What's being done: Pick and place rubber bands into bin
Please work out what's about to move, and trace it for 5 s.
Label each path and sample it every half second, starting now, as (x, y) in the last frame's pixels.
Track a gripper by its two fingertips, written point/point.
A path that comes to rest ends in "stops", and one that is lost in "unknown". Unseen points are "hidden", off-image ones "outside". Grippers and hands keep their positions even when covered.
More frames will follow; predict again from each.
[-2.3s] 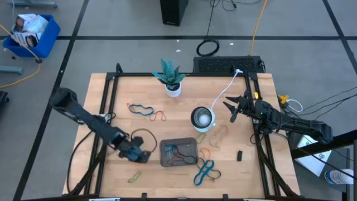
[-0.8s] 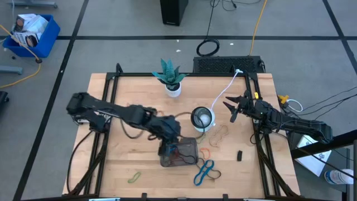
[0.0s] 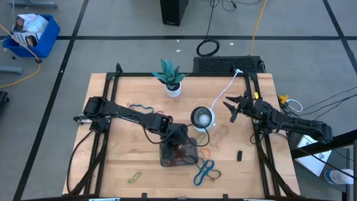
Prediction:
robot's left gripper: (178, 148)/(177, 149) (173, 151)/(173, 152) (177, 145)/(177, 147) (180, 143)/(179, 146) (164, 144)/(163, 147) (144, 157)/(144, 161) (137, 166)/(139, 176) (132, 169)/(137, 177) (136, 173)/(141, 181) stops

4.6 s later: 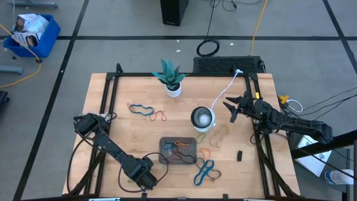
green rubber band: (134, 178) (134, 178) hidden hidden hidden hidden hidden hidden hidden (180, 156) (180, 156)
robot's left gripper: (134, 174)/(140, 181) (136, 176)/(139, 179) (138, 177)/(138, 177) (139, 175)/(139, 175) (161, 147)/(161, 147) (178, 144)/(178, 144) (178, 148)/(178, 148) (177, 147)/(177, 148) (177, 145)/(178, 152) stops

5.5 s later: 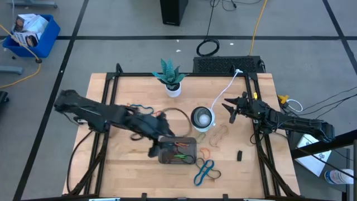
robot's left gripper: (175, 136)/(173, 147) (149, 123)/(146, 135) (139, 123)/(136, 134) (136, 125)/(132, 135) stops
robot's right gripper: (222, 104)/(224, 100) (220, 112)/(221, 108) (220, 112)/(221, 108) (221, 108)/(222, 103) (222, 109)/(222, 102) (210, 141)/(207, 135) (210, 159)/(207, 154) (210, 163)/(207, 158) stops

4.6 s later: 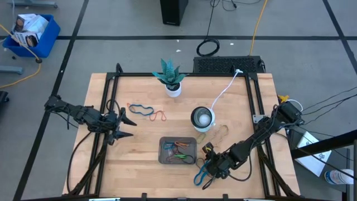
wide blue rubber band: (204, 173) (203, 173) (203, 173) (206, 146) (212, 138) (186, 149) (176, 156) (172, 155) (173, 155) stops
robot's right gripper: (208, 164)/(205, 160) (207, 163)/(206, 161) (205, 160)/(205, 160) (211, 133)/(211, 133) (209, 116)/(209, 116) (179, 133)/(179, 133) (172, 144)/(172, 144) (174, 147)/(174, 147) (175, 149)/(175, 148) (175, 151)/(175, 146) (185, 144)/(184, 136)

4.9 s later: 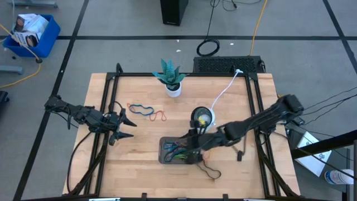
black rubber band: (208, 169) (208, 169) (208, 169) (208, 169) (208, 169) (208, 169) (208, 169) (207, 164) (203, 151) (198, 141) (181, 142)
robot's right gripper: (181, 145)/(180, 138) (198, 157)/(196, 149) (204, 162)/(202, 155) (203, 157)/(203, 151) (201, 158)/(200, 153) (201, 162)/(200, 157) (201, 161)/(201, 158) (202, 160)/(202, 160) (201, 146)/(201, 146) (198, 125)/(198, 125) (179, 128)/(179, 128)

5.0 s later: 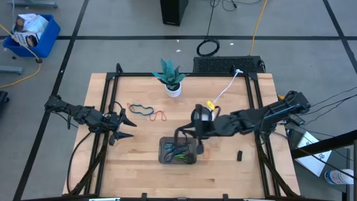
black rubber band: (181, 142) (175, 152) (172, 157) (172, 157) (175, 156) stops
robot's right gripper: (179, 128)/(179, 128) (172, 139)/(172, 139) (173, 147)/(173, 147) (173, 148)/(173, 146) (177, 147)/(176, 140) (198, 142)/(198, 135) (205, 153)/(205, 146) (207, 150)/(207, 145) (205, 151)/(206, 146) (206, 151)/(206, 150) (208, 151)/(208, 151)

